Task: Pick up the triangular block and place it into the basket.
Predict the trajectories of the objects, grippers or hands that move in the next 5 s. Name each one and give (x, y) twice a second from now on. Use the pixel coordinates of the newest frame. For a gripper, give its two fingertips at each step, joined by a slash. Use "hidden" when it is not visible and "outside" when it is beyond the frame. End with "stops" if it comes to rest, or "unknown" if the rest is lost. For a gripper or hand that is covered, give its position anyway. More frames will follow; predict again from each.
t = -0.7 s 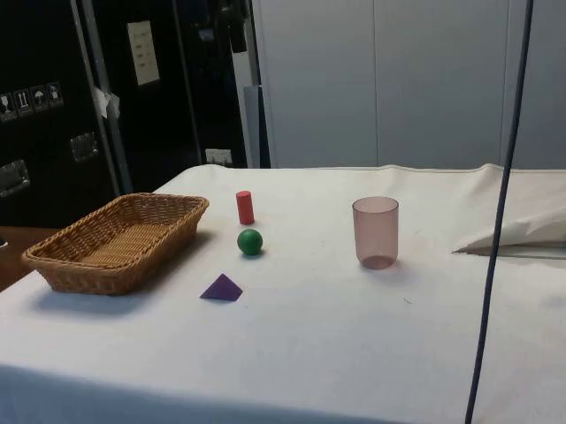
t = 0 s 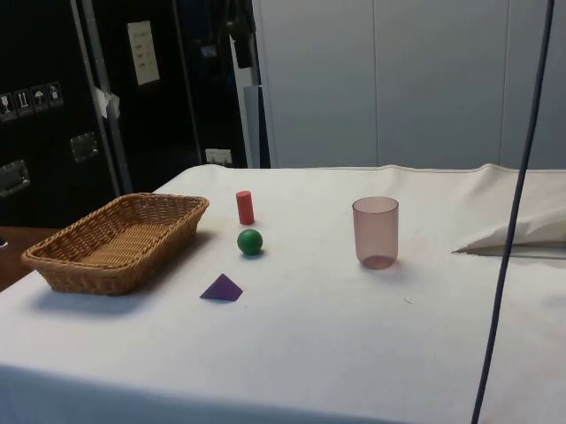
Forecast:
purple triangular block: (222, 289) (222, 289) (222, 289) (222, 289) (222, 289) (222, 289) (222, 289) (222, 289) (222, 289) (221, 285) (215, 267)
black robot gripper: (213, 77)/(245, 67) (206, 113)/(239, 98) (199, 148)/(232, 130) (185, 182)/(219, 160) (186, 217)/(219, 192) (199, 240)/(230, 213) (205, 259)/(234, 230) (206, 279)/(234, 249) (211, 292)/(232, 268) (216, 291)/(227, 278) (212, 272)/(222, 260)

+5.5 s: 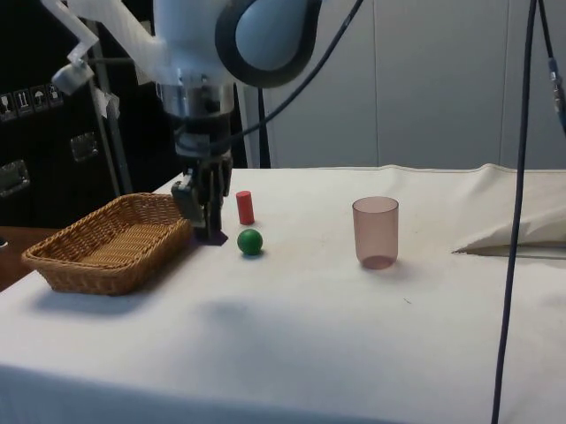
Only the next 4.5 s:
purple triangular block: (208, 235) (187, 209) (158, 194) (140, 198) (135, 214) (133, 227) (137, 228) (142, 237) stops
black robot gripper: (203, 239)/(214, 229) (181, 213)/(193, 204) (152, 198)/(165, 189) (132, 202)/(146, 194) (129, 219)/(140, 210) (126, 233)/(137, 222) (120, 236)/(143, 219) (114, 230)/(147, 205) (114, 202)/(150, 180) (125, 180)/(159, 160)

